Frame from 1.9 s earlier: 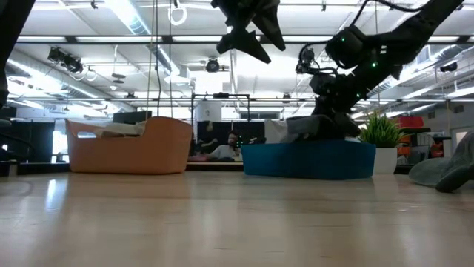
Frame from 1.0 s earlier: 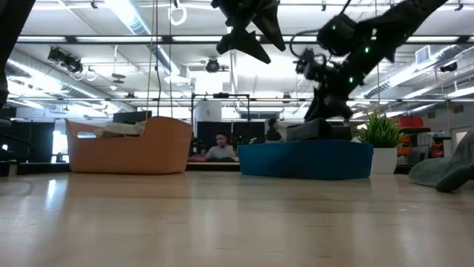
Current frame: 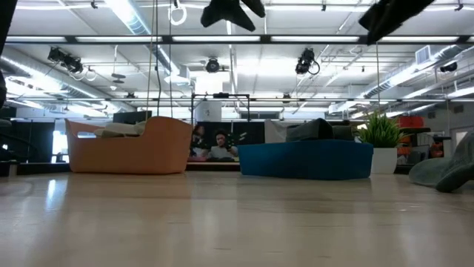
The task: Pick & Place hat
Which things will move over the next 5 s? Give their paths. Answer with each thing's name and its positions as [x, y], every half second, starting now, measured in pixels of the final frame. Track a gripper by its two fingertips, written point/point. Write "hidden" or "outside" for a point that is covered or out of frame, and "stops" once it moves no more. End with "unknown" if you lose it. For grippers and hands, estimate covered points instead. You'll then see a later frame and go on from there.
grey-green baseball cap: [455, 163] [455, 163] [455, 163] [454, 164] [452, 164] [424, 129] [390, 85] [346, 73] [323, 111] [325, 134] [326, 135]
robot's left gripper: [256, 29]/[264, 16] [250, 27]/[258, 14] [249, 28]/[258, 14] [249, 23]/[257, 8] stops
robot's right gripper: [375, 36]/[365, 44] [469, 55]/[453, 67] outside/[465, 102] outside/[457, 154] outside [445, 92]/[443, 92] [381, 52]/[381, 52] [327, 60]/[327, 60] [313, 99]/[313, 99] [321, 136]/[321, 136] [317, 140]/[311, 136]

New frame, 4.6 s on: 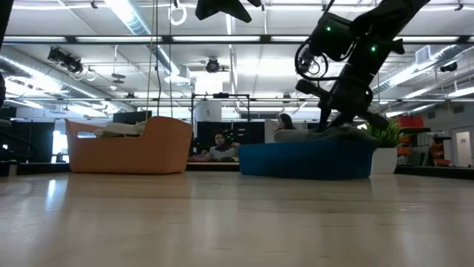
robot's left gripper: [249, 21]/[258, 6] [250, 21]/[258, 6] [249, 22]/[258, 7] outside outside outside outside [171, 17]/[171, 15] [165, 48]/[165, 47] [160, 39]/[160, 39] [140, 46]/[140, 46]
robot's right gripper: [319, 138]/[318, 137] [318, 139]/[312, 135] [318, 118]/[308, 111] [322, 58]/[312, 54] outside outside outside outside outside outside outside

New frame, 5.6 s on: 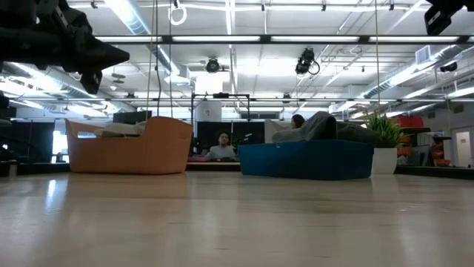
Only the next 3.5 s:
robot's left gripper: [130, 58]/[130, 57] [130, 64]/[130, 63] [131, 61]/[131, 61] [131, 61]/[131, 61] [131, 61]/[131, 61] [133, 76]/[133, 76] [132, 88]/[131, 88] [132, 87]/[132, 86]
robot's right gripper: outside outside [399, 6]/[394, 12] [392, 24]/[386, 30] [387, 32]/[382, 37] [382, 41]/[378, 47] [382, 51]/[378, 57] [380, 57]/[376, 61]

